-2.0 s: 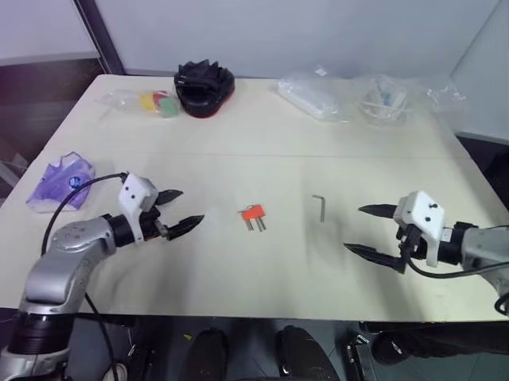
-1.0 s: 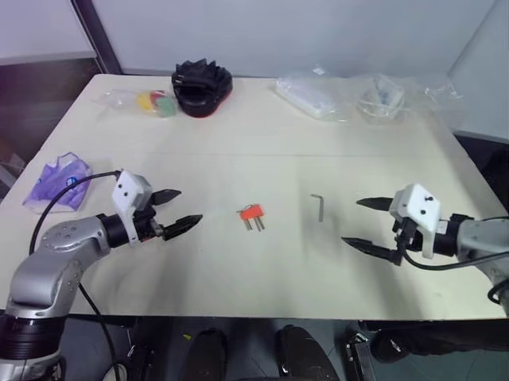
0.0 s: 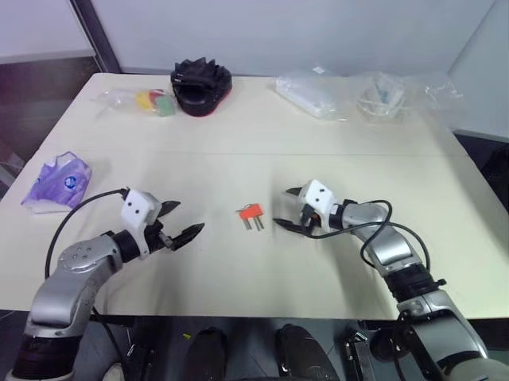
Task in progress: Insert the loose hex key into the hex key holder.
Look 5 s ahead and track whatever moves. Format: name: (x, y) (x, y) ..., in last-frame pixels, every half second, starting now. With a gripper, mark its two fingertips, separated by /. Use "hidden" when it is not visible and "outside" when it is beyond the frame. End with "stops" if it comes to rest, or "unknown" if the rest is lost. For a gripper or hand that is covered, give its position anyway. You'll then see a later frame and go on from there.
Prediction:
orange hex key holder: (251, 214) (244, 214) (239, 215) (249, 197) (260, 180) (261, 164) (255, 166) stops
left gripper: (181, 202)/(204, 223) (178, 202)/(203, 223) (177, 201)/(201, 222) (189, 191)/(211, 212) (201, 181)/(221, 203) (222, 162)/(238, 185) (250, 152)/(262, 176) (261, 153)/(271, 175) (264, 158)/(272, 171) (267, 162)/(272, 167) (266, 162)/(270, 167)
right gripper: (285, 190)/(273, 219) (267, 194)/(255, 223) (252, 198)/(241, 226) (261, 184)/(253, 207) (270, 170)/(265, 188) (271, 155)/(270, 171) (266, 154)/(267, 174) (266, 153)/(268, 173) (267, 155)/(268, 173) (267, 156)/(269, 174) (269, 141)/(266, 183)

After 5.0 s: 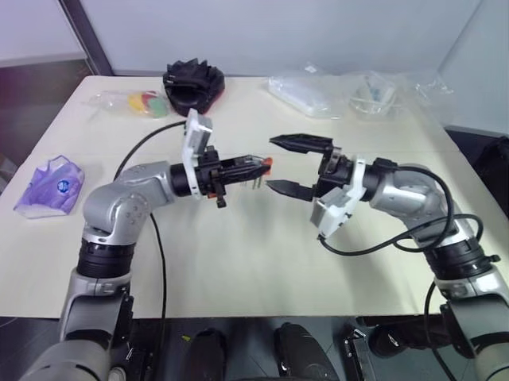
orange hex key holder: (255, 167) (231, 167) (227, 170) (226, 171) (231, 169) (239, 152) (244, 142) stops
metal L-shaped hex key: hidden (317, 204) (316, 202) (320, 202) (302, 148) (276, 106) (264, 100) (262, 110) (257, 116) stops
left gripper: (266, 162)/(270, 167) (242, 161)/(246, 165) (239, 164)/(243, 169) (237, 165)/(241, 170) (242, 164)/(246, 168) (250, 147)/(254, 151) (254, 137)/(258, 141) stops
right gripper: (269, 141)/(266, 183) (313, 151)/(286, 171) (329, 190)/(298, 198) (323, 194)/(313, 196) (302, 134)/(297, 135) (280, 83)/(275, 85) (270, 75)/(265, 77) (266, 89)/(261, 91) (259, 93)/(254, 95) stops

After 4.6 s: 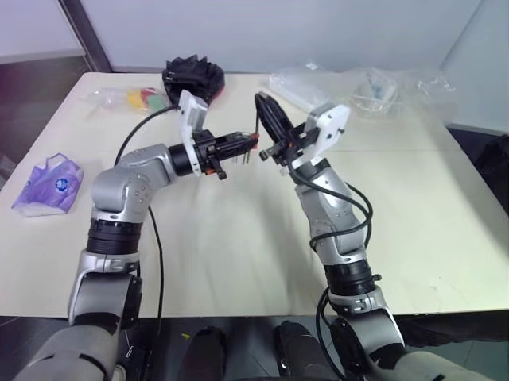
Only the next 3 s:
orange hex key holder: (243, 143) (245, 143) (247, 146) (250, 160) (271, 184) (276, 200) (264, 198)
metal L-shaped hex key: (258, 116) (259, 119) (260, 128) (262, 156) (282, 185) (286, 198) (273, 197)
left gripper: (254, 137)/(258, 141) (256, 138)/(260, 142) (258, 141)/(262, 145) (259, 154)/(263, 157) (278, 177)/(283, 179) (282, 194)/(287, 191) (262, 196)/(270, 187)
right gripper: (260, 93)/(255, 95) (262, 95)/(256, 99) (272, 103)/(262, 108) (315, 130)/(287, 138) (351, 163)/(316, 172) (353, 165)/(315, 175) (351, 165)/(313, 175)

